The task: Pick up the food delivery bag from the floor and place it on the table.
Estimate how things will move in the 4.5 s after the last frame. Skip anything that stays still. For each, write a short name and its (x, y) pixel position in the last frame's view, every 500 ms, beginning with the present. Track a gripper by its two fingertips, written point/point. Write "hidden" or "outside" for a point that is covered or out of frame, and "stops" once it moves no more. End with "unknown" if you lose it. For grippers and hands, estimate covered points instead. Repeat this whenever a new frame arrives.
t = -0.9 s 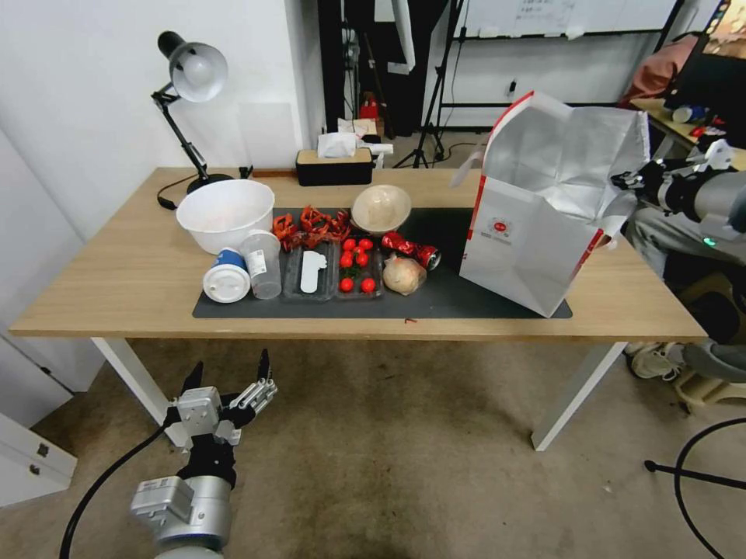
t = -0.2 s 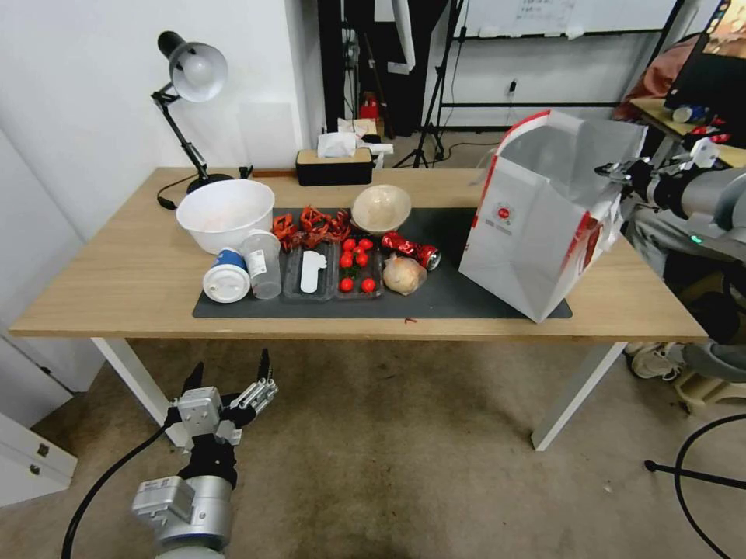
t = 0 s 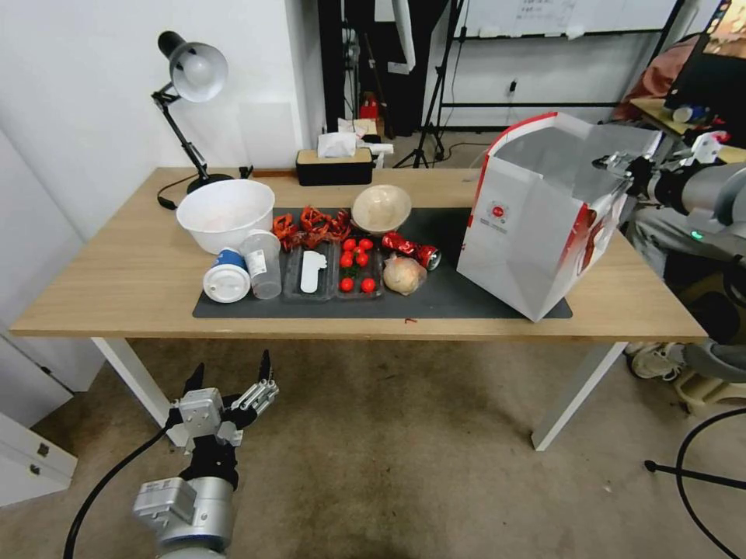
robot's left gripper: (205, 364)/(267, 351) (204, 364)/(267, 351) (202, 360)/(266, 348) (198, 360)/(261, 347) (188, 362)/(252, 347) (192, 361)/(256, 347) (202, 364)/(265, 351) stops
robot's right gripper: (618, 184)/(597, 162) (649, 200)/(603, 165) (688, 191)/(635, 155) (669, 156)/(595, 144) (598, 171)/(526, 187) (597, 277)/(535, 288) (596, 328)/(537, 334) (593, 342)/(536, 345) (592, 349)/(536, 349) (592, 348)/(536, 349)

